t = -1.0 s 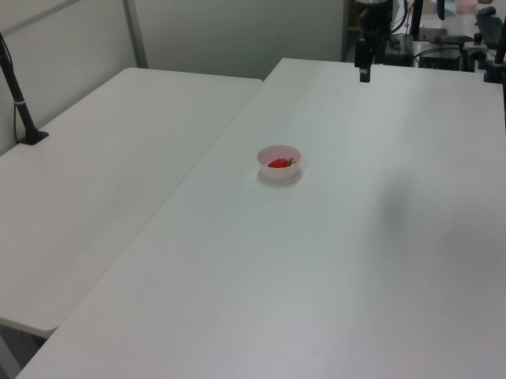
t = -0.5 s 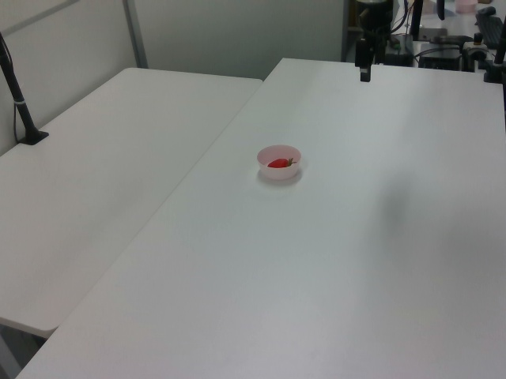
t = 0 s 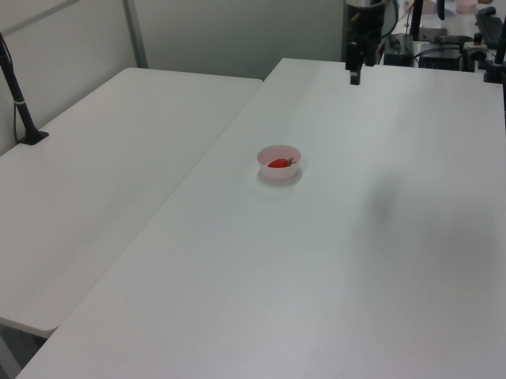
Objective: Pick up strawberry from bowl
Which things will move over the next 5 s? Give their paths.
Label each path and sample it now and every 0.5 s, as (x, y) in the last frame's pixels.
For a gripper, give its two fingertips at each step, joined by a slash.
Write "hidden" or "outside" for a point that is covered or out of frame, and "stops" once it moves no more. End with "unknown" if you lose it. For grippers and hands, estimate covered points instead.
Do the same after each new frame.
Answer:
red strawberry: (280, 164) (280, 164) (280, 164) (280, 164) (280, 164) (281, 164) (282, 163) (281, 153) (299, 127) (325, 124) (340, 129)
gripper: (372, 67)/(358, 84) (333, 88)/(319, 104) (303, 115)/(285, 128) (293, 137)/(278, 149) (290, 152)/(275, 164) (291, 155)/(279, 167) (290, 162)/(282, 172) (286, 154)/(278, 162) (302, 124)/(296, 133) (333, 116)/(331, 124) (345, 125)/(343, 136)

